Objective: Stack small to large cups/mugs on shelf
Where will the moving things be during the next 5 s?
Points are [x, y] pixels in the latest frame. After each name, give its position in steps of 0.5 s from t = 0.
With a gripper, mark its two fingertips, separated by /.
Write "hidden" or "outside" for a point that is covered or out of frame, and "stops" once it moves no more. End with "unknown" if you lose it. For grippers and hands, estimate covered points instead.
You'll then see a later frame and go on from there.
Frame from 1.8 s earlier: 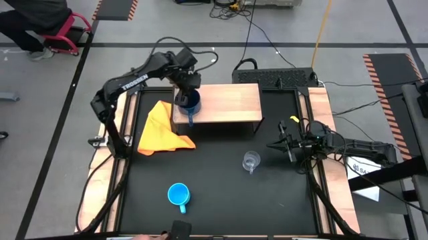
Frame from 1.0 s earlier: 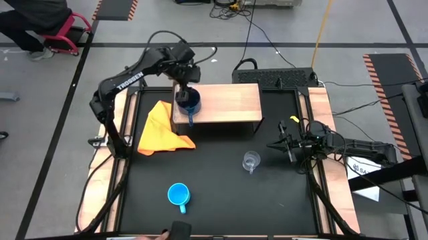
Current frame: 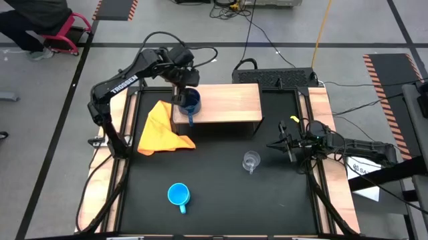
left gripper: [189, 98]/[190, 94] [186, 104]/[188, 100] [186, 106]/[187, 103] [186, 108]/[187, 105] [186, 110]/[188, 108] [186, 113]/[188, 111] [184, 115]/[185, 113] [169, 117]/[170, 115] [163, 123]/[163, 121] [165, 129]/[166, 127] [160, 129]/[160, 127]

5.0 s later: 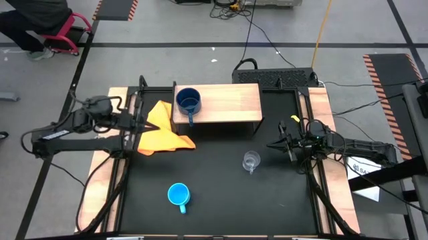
left gripper: [160, 129]/[160, 127] [162, 134]/[162, 132] [156, 140]/[156, 138] [161, 142]/[161, 140] [164, 143]/[164, 141] [166, 146]/[166, 144] [167, 147]/[167, 146] [168, 148]/[168, 147] [169, 150]/[169, 148] [167, 151]/[168, 149] [165, 154]/[165, 152]

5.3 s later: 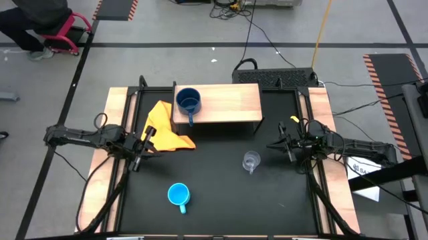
left gripper: [163, 156]/[163, 154] [161, 162]/[163, 160] [164, 169]/[166, 167] [168, 177]/[170, 175] [171, 180]/[173, 178] [175, 184]/[177, 182] [179, 186]/[180, 184] [178, 187]/[180, 185] [176, 187]/[177, 186] [173, 186]/[175, 184] [171, 188]/[174, 186]

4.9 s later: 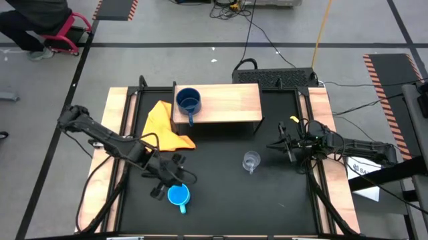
left gripper: [171, 188]/[174, 185] [170, 189]/[173, 187] [170, 190]/[173, 187] [169, 191]/[175, 188] [166, 194]/[177, 190] [166, 194]/[176, 189] [166, 195]/[177, 189] stops

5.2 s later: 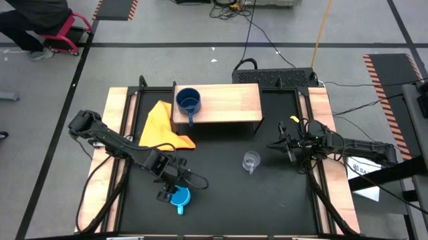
light blue mug: [179, 197] [179, 197] [179, 197] [179, 197] [178, 198] [177, 198] [177, 198] [178, 196] [178, 188] [172, 178] [167, 171]
left gripper: [168, 197]/[179, 191] [168, 199]/[180, 193] [168, 199]/[180, 192] [168, 198]/[179, 192] [168, 197]/[176, 192] [168, 196]/[171, 192] [168, 195]/[170, 192] [169, 193]/[172, 190] [170, 185]/[173, 182] [167, 172]/[170, 169] [163, 163]/[165, 160]

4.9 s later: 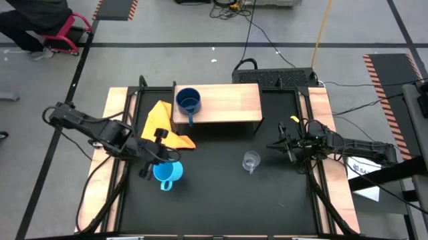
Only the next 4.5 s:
light blue mug: [168, 172] [163, 166] [158, 160] [158, 160] [161, 159] [176, 144] [194, 126] [212, 108] [217, 90] [220, 79]
left gripper: [164, 165]/[167, 162] [159, 157]/[161, 154] [154, 150]/[156, 147] [154, 149]/[155, 146] [156, 147]/[158, 144] [170, 133]/[172, 130] [186, 116]/[187, 113] [203, 99]/[203, 95] [208, 81]/[208, 77] [211, 70]/[211, 67]

